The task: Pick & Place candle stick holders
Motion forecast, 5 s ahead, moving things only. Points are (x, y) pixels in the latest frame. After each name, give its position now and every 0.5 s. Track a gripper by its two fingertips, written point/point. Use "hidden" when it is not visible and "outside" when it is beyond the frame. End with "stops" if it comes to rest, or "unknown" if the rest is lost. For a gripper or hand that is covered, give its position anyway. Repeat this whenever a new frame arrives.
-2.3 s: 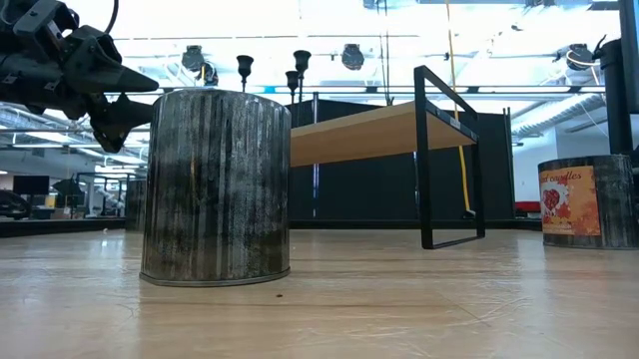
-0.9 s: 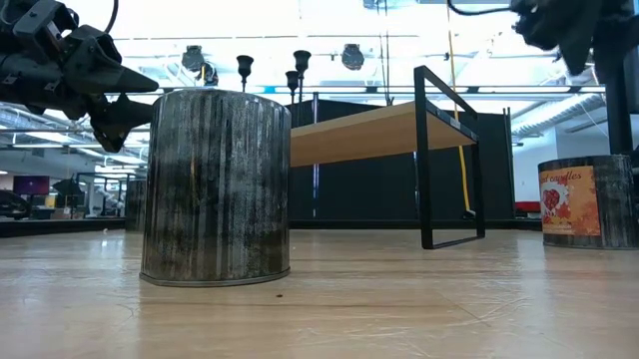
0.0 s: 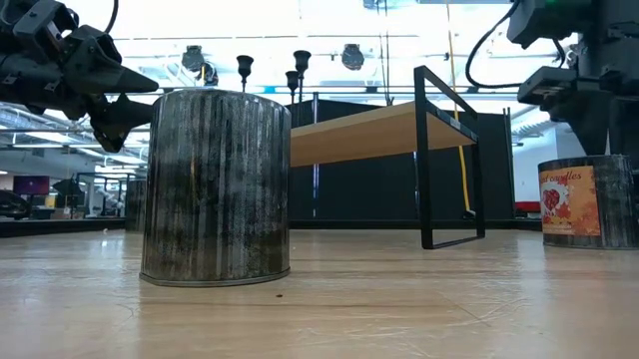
metal candle tin with orange label: (588, 201) (588, 201) (588, 201) (582, 195) (587, 162) (601, 76) (585, 12) hidden (395, 11) (396, 33) (395, 58)
robot's right gripper: (602, 164)/outside (605, 184)/outside (616, 187)/(633, 188) (623, 188)/(624, 188) (617, 166)/(617, 166) outside outside outside outside (419, 39)/(419, 39) (408, 70)/(408, 70)

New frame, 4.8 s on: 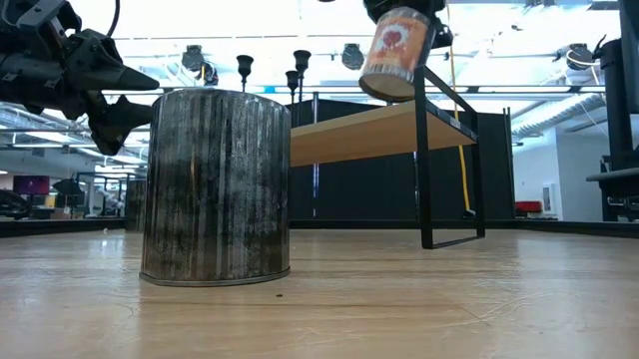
metal candle tin with orange label: (396, 55) (393, 64) (397, 65) (395, 67) (393, 69) (394, 68) (392, 68) (388, 68) (392, 73) (388, 72) (384, 72)
robot's right gripper: (413, 61)/(413, 61) (408, 71)/(408, 71) (408, 75)/(408, 75) (407, 77)/(407, 77) (411, 87)/(411, 87) (406, 89)/(406, 89) (401, 86)/(402, 88) (399, 85)/(400, 85) (399, 82)/(399, 83) (397, 76)/(397, 76) (392, 76)/(392, 77)

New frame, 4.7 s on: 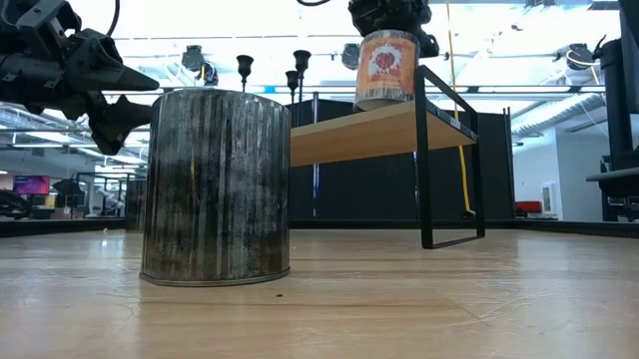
metal candle tin with orange label: (386, 72) (382, 73) (381, 80) (381, 79) (376, 77) stops
robot's left gripper: (168, 113)/(158, 86) (168, 114)/(158, 86) (167, 114)/(157, 86) (168, 114)/(158, 86) (168, 114)/(158, 86) (168, 114)/(158, 86) (168, 114)/(158, 86) (168, 114)/(158, 86) (168, 114)/(158, 86) (168, 110)/(160, 78) (178, 89)/(176, 61)
robot's right gripper: (396, 77)/(397, 77) (392, 76)/(392, 77) (389, 74)/(391, 77) (389, 71)/(392, 75) (384, 59)/(388, 63) (360, 33)/(363, 39) (353, 38)/(356, 45) (363, 66)/(366, 72) (367, 31)/(370, 39) outside outside/(460, 6)

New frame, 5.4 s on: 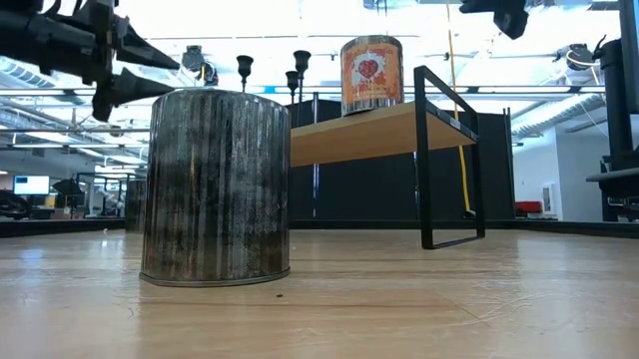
ribbed gray metal candle tin: (151, 205) (151, 205) (151, 205) (151, 205) (151, 205) (151, 205) (152, 205) (155, 205) (145, 203) (122, 166) (140, 99)
robot's left gripper: (176, 89)/(181, 66) (162, 92)/(173, 75) (134, 133)/(157, 126) (120, 159)/(147, 154) (126, 178)/(152, 175) (118, 190)/(145, 188) (118, 199)/(141, 199) (125, 199)/(126, 199) (119, 194)/(119, 194) (101, 160)/(101, 160) (124, 107)/(124, 107)
robot's right gripper: (459, 1)/(459, 9) outside outside/(468, 4) outside/(468, 5) outside/(468, 5) outside/(468, 5) outside/(468, 4) outside/(468, 4) outside/(468, 4) outside outside

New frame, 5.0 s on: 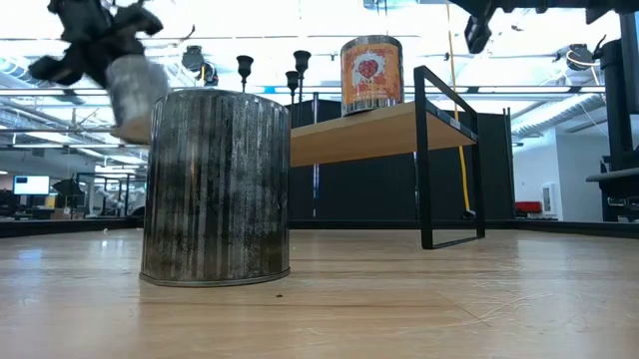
ribbed gray metal candle tin: (140, 99) (198, 46) (246, 9) (272, 0) (278, 0) (278, 0) (279, 0) (276, 0) hidden hidden hidden
robot's left gripper: (124, 107)/(124, 107) (183, 39)/(183, 39) outside outside outside outside outside outside outside outside outside

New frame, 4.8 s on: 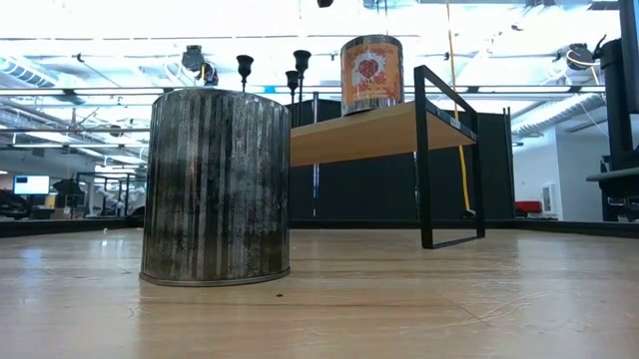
ribbed gray metal candle tin: hidden hidden (399, 1) (410, 21) (414, 64) (413, 83) (418, 87) (424, 89) stops
robot's left gripper: outside outside outside outside (272, 18)/(283, 7) (263, 51)/(274, 40) (244, 65)/(254, 53) (244, 70)/(253, 58) stops
robot's right gripper: outside outside outside outside/(390, 15) (378, 45)/(390, 69) (370, 82)/(384, 102) (372, 86)/(386, 107) (379, 88)/(393, 110) (381, 82)/(394, 106) (386, 71)/(398, 98) (381, 45)/(390, 77)

